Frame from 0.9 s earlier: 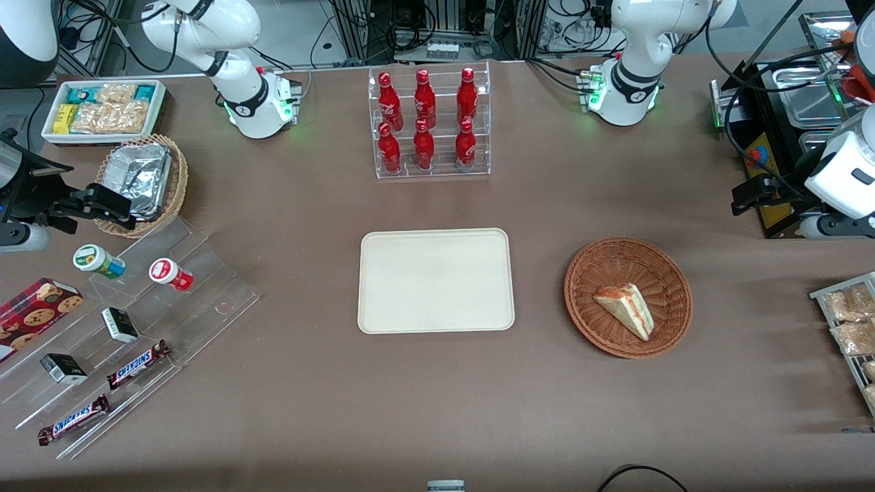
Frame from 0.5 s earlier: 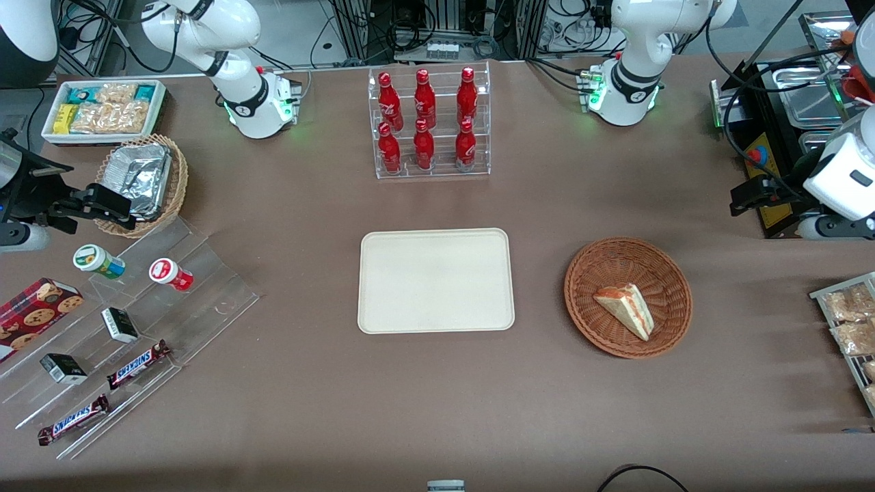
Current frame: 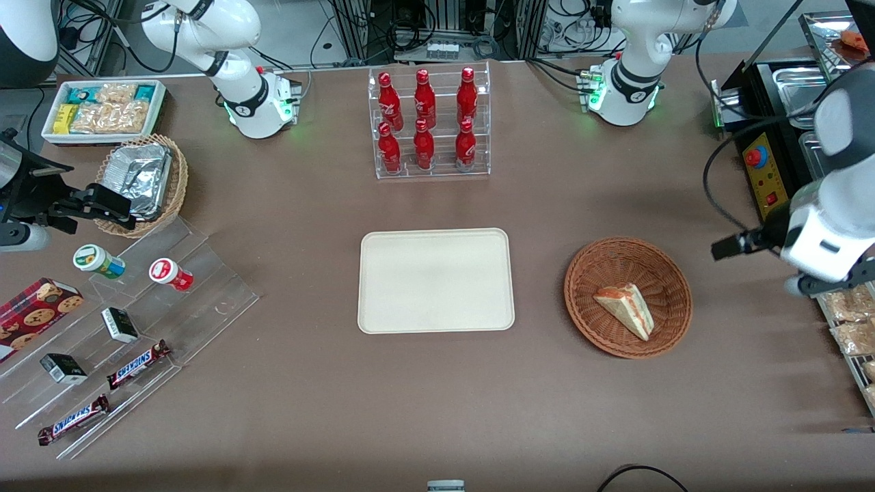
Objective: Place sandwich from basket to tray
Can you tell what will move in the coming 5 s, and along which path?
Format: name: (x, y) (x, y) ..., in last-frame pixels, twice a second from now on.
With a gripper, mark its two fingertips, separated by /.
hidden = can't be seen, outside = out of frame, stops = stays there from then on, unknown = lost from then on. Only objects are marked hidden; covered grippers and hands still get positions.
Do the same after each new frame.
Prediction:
triangular sandwich: (625, 309) (625, 309) (625, 309) (625, 309) (625, 309) (625, 309) (620, 304) (599, 294) (525, 292) (472, 293) (450, 294)
gripper: (716, 255)/(764, 243) (667, 298)/(701, 270) (634, 322)/(660, 292) (628, 326)/(654, 296) (613, 320)/(638, 293) (614, 311)/(635, 287) (625, 299)/(632, 291) (602, 280)/(607, 276) (517, 269)/(524, 267) (460, 273)/(466, 272) (445, 273)/(451, 272)

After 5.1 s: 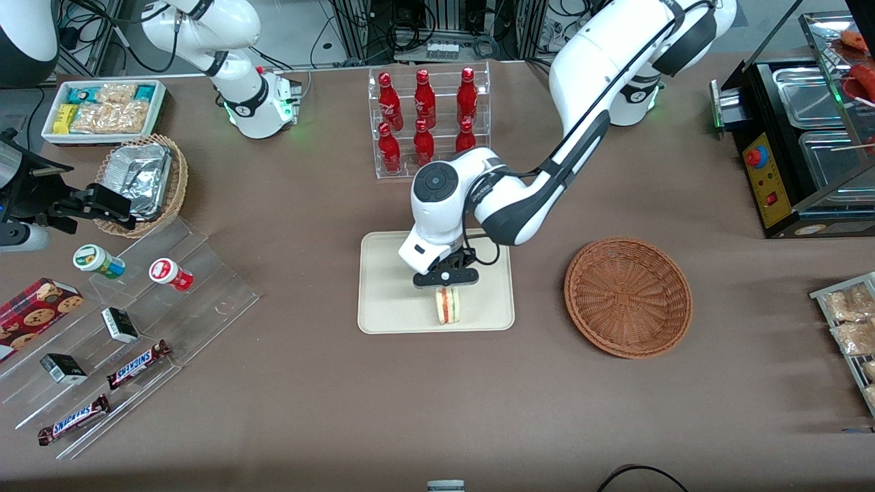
gripper: (444, 274)/(449, 274) (443, 275)/(448, 274) (434, 275)/(455, 274) (439, 263)/(481, 255) (509, 254)/(555, 236) (583, 244)/(635, 229) (642, 239)/(698, 229) (705, 236)/(764, 228) (732, 234)/(790, 224) (749, 225)/(801, 217) (748, 190)/(803, 183)

